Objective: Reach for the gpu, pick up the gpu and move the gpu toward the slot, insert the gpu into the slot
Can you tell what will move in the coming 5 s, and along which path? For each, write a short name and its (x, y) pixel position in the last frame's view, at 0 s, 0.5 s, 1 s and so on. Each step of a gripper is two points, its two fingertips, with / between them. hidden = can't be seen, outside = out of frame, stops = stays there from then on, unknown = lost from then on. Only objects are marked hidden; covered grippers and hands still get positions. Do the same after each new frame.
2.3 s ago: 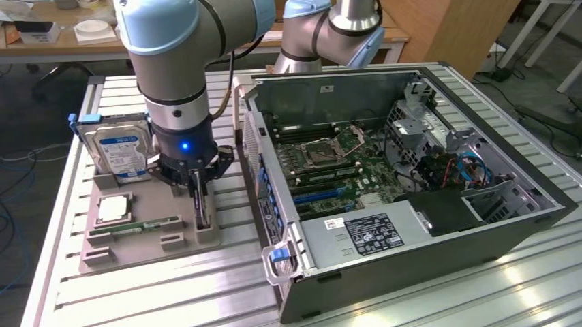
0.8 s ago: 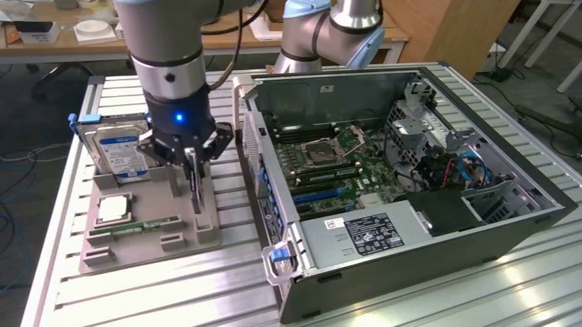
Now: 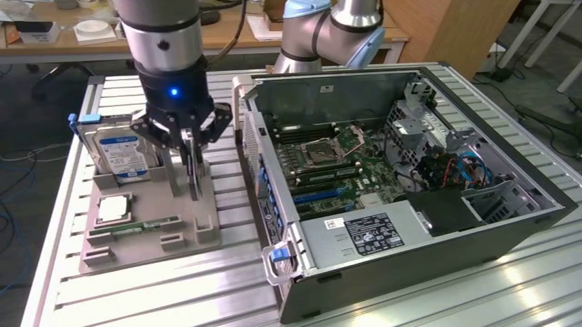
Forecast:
graphics card (GPU): (192, 162) (190, 151) (189, 140) (187, 129) (185, 120) (185, 118) (183, 111) (182, 102) (182, 93) (188, 89) (212, 88)
gripper: (199, 161)/(188, 163) (197, 151)/(186, 153) (195, 141)/(183, 142) (193, 129)/(181, 130) (192, 118)/(179, 119) (191, 118)/(178, 119) (191, 114)/(177, 116) (189, 104)/(175, 105) (187, 93)/(173, 94) (194, 91)/(180, 92) (218, 90)/(204, 91)

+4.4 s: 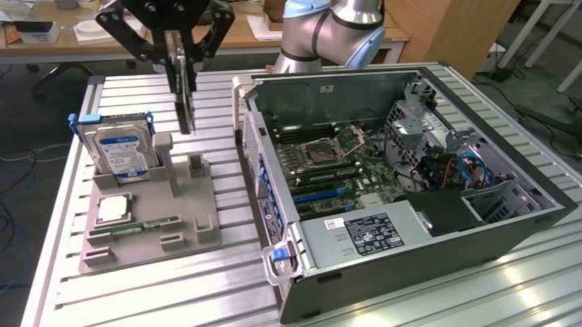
graphics card (GPU): (184, 89) (208, 88) (230, 87) (242, 88) (254, 89) (265, 90) (273, 90) (281, 90) (289, 90) (297, 90) (306, 89)
gripper: (191, 91)/(176, 92) (212, 90)/(198, 91) (232, 90)/(219, 91) (244, 91)/(231, 92) (255, 91)/(242, 92) (265, 91)/(253, 92) (275, 90)/(263, 91) (287, 89)/(275, 90) (293, 89)/(282, 90) (297, 89)/(285, 90) (302, 88)/(290, 89)

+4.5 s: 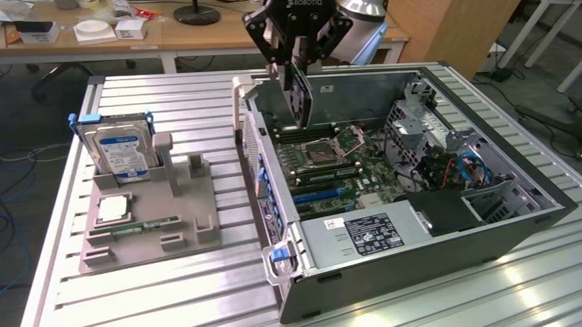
graphics card (GPU): (297, 90) (306, 89) (316, 89) (325, 88) (334, 87) (341, 87) (348, 87) (354, 86) (360, 86) (366, 85) (368, 85)
gripper: (297, 89)/(285, 90) (302, 88)/(290, 89) (310, 88)/(299, 89) (322, 87)/(311, 88) (333, 87)/(322, 88) (341, 86)/(330, 87) (348, 86)/(338, 87) (354, 85)/(343, 86) (360, 85)/(349, 86) (368, 85)/(357, 86) (374, 85)/(364, 85)

